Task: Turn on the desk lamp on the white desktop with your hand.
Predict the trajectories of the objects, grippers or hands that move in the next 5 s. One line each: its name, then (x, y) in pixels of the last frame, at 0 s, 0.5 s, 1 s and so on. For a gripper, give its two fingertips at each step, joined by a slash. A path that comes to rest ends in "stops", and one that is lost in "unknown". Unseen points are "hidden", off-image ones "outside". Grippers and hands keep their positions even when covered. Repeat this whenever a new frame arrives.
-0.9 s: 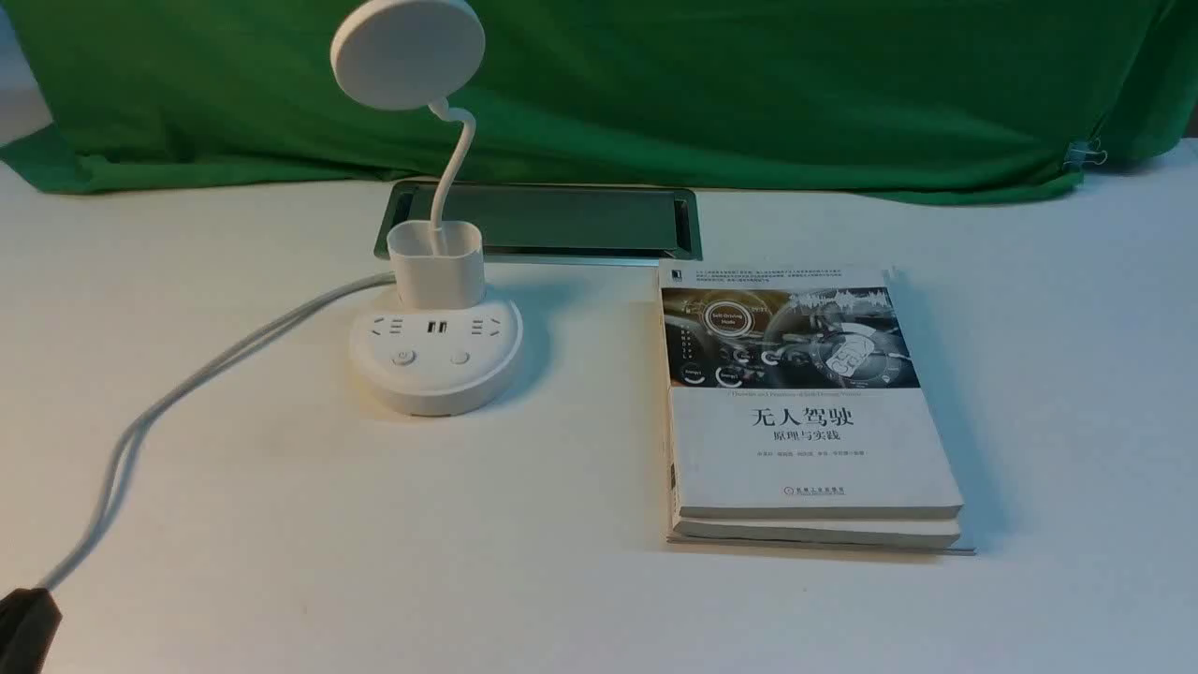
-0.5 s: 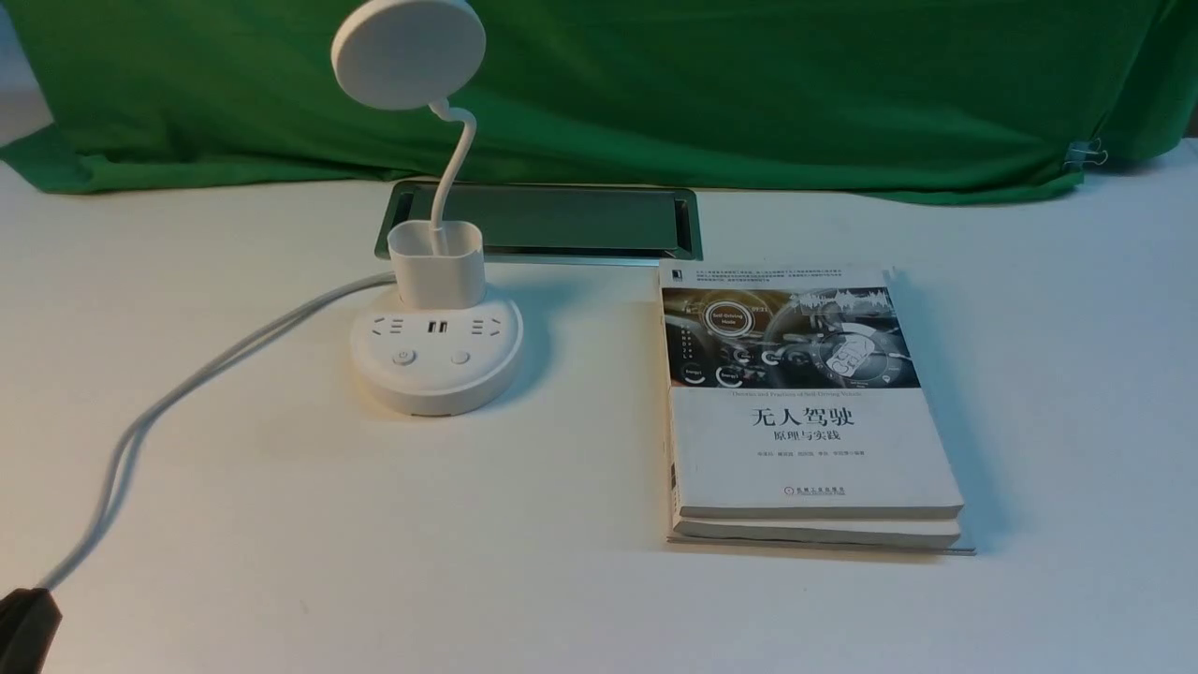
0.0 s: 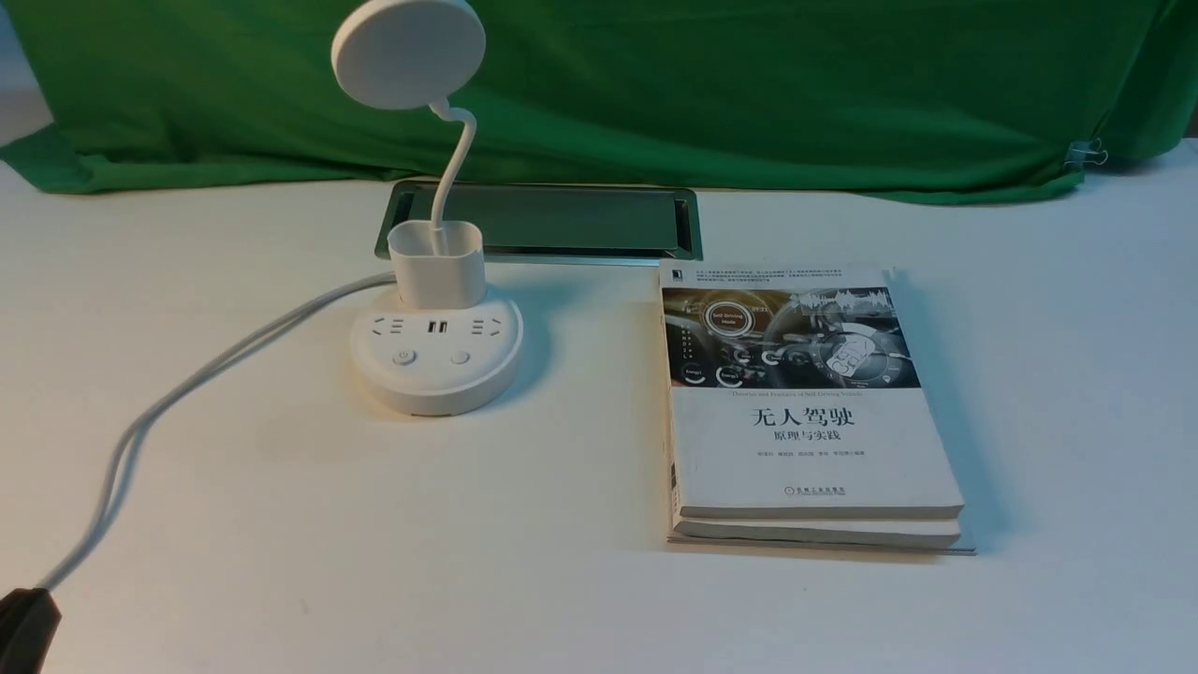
robot's left gripper: (37, 590)/(43, 590) outside outside (109, 187)/(113, 187) (387, 455)/(390, 455) (479, 368)/(482, 369) (466, 337)/(469, 337) (464, 329)/(467, 330) (467, 337)/(469, 337) (468, 342)/(471, 343) (431, 388)/(434, 388)

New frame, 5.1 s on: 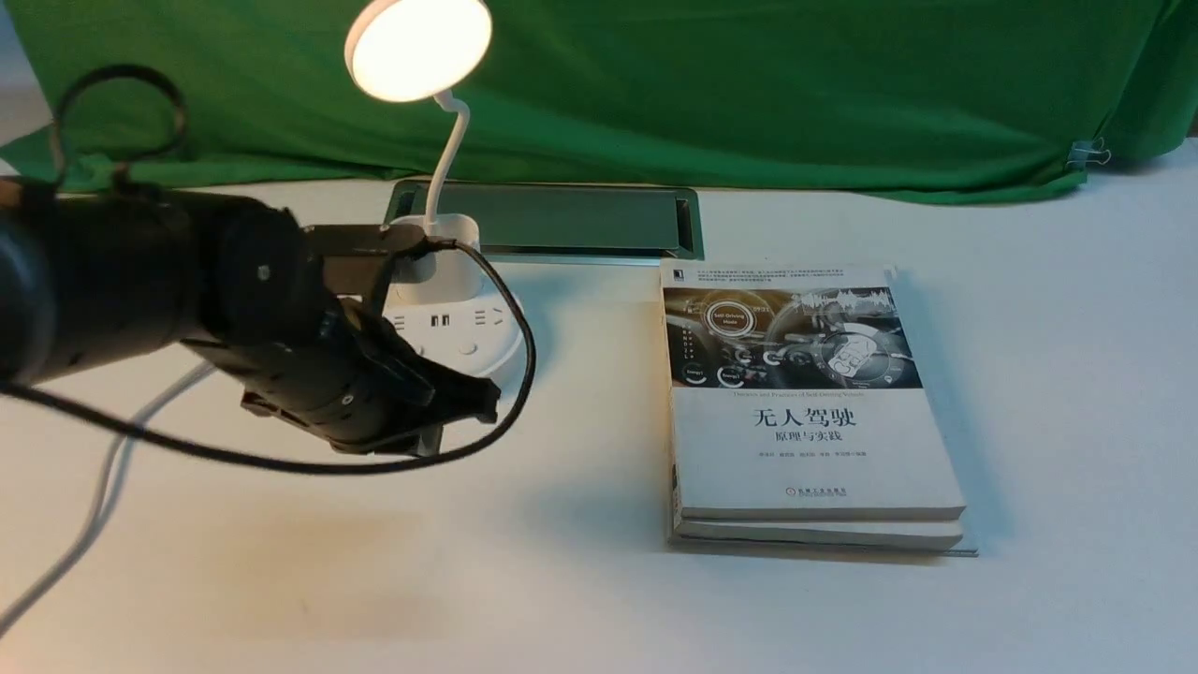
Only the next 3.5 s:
robot's left gripper: (439, 417)/(442, 417) (262, 272)/(267, 273) (235, 510)/(239, 511) (52, 491)/(57, 492) (43, 589)/(48, 589) stops

